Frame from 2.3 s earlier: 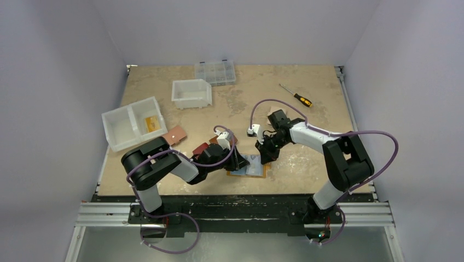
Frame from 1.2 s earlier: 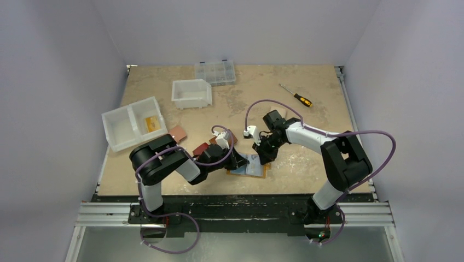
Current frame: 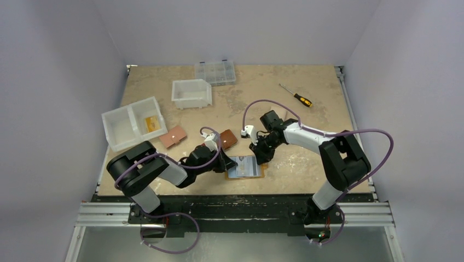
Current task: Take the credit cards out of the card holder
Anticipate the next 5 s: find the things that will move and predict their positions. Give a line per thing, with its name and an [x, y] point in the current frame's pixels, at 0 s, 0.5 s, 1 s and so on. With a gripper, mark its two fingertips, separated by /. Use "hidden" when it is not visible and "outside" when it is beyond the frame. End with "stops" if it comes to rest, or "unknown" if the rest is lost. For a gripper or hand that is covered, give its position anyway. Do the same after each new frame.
grey credit card: [245, 166] [239, 166] [236, 165] [237, 163] [243, 165] [248, 167] stops
robot's left gripper: [236, 163]/[237, 163] [233, 162]/[233, 162] [230, 161]/[231, 162] [234, 160]/[235, 160] [241, 160]/[241, 161] [247, 164]/[247, 164] [250, 166]/[251, 166] [252, 166]/[252, 166] [243, 153]/[254, 165] [247, 151]/[257, 161] [252, 159]/[258, 166]
robot's right gripper: [258, 163]/[258, 162] [257, 163]/[257, 158] [256, 164]/[256, 156] [256, 164]/[255, 155] [255, 163]/[255, 154] [256, 164]/[256, 153] [258, 168]/[257, 157] [258, 169]/[258, 169] [257, 165]/[257, 165] stops

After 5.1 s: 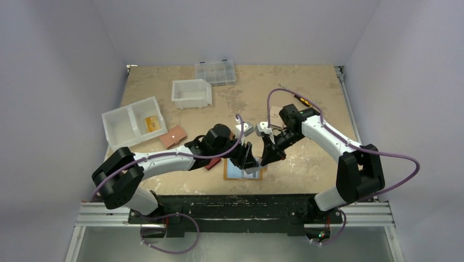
grey credit card: [252, 167] [249, 167] [238, 162] hidden hidden hidden hidden hidden hidden [126, 134] hidden
robot's left gripper: [253, 159]/[258, 165] [256, 163]/[257, 164] [238, 160]/[239, 161] [196, 128]/[197, 128] [142, 115]/[143, 114] [119, 119]/[120, 119] [117, 123]/[118, 123] [124, 127]/[125, 127] [124, 130]/[126, 128] [116, 134]/[123, 127] [128, 112]/[148, 102]
robot's right gripper: [260, 164]/[260, 164] [261, 163]/[260, 161] [266, 163]/[265, 149] [268, 157]/[270, 142] [269, 156]/[271, 141] [269, 156]/[272, 141] [269, 157]/[271, 142] stops

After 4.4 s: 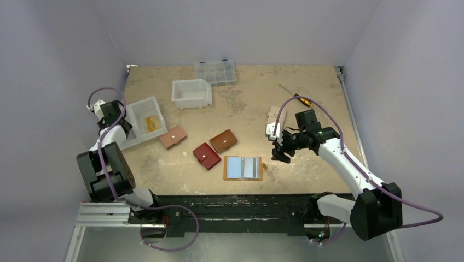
robot's left gripper: [117, 134]/[123, 129] [120, 115]/[140, 102] [174, 125]/[189, 123] [216, 154]/[228, 159] [229, 164]/[244, 172] [231, 166]/[246, 172] [234, 165]/[249, 172] [241, 162]/[257, 164] [243, 166]/[261, 170] stops

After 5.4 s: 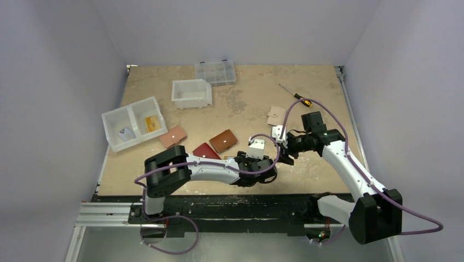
robot's right gripper: [274, 160]/[274, 146] [274, 160]/[274, 145] [274, 160]/[274, 146] [264, 166]/[262, 158] [252, 163]/[252, 161] [253, 163]/[253, 162] stops

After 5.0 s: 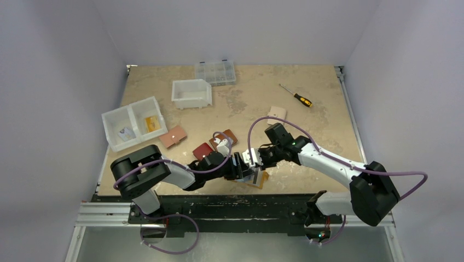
grey credit card: [254, 175] [253, 175] [252, 175] [250, 173] [247, 172] [246, 170] [243, 169] [241, 167] [236, 166] stops
robot's left gripper: [245, 172]/[254, 172] [245, 172]/[254, 172] [244, 173]/[252, 172] [244, 173]/[252, 172] [245, 173]/[252, 173] [245, 173]/[252, 173] [244, 174]/[254, 173] [241, 173]/[251, 172] [236, 172]/[244, 171] [231, 169]/[239, 169] [232, 168]/[234, 168]

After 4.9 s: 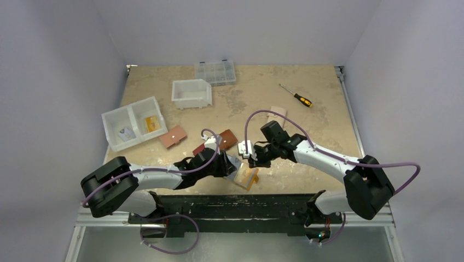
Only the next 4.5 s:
orange card holder with clear sleeves: [240, 172] [238, 169] [239, 159] [239, 156] [240, 154] [241, 152] [243, 151] [241, 153] [237, 154] [230, 161]
grey credit card: [233, 166] [231, 165] [238, 157] [239, 156] [241, 154] [241, 151] [243, 151] [242, 153] stops
robot's left gripper: [231, 168]/[235, 167] [232, 166]/[232, 166] [237, 159]/[238, 159] [239, 159]/[240, 159] [240, 157]/[240, 157] [243, 155]/[243, 155] [243, 154]/[245, 155] [237, 158]/[240, 159] [233, 159]/[234, 159] [227, 161]/[227, 161]
robot's right gripper: [249, 166]/[249, 166] [248, 171]/[248, 171] [248, 164]/[248, 162] [248, 164]/[247, 160] [248, 161]/[247, 157] [248, 157]/[247, 154] stops

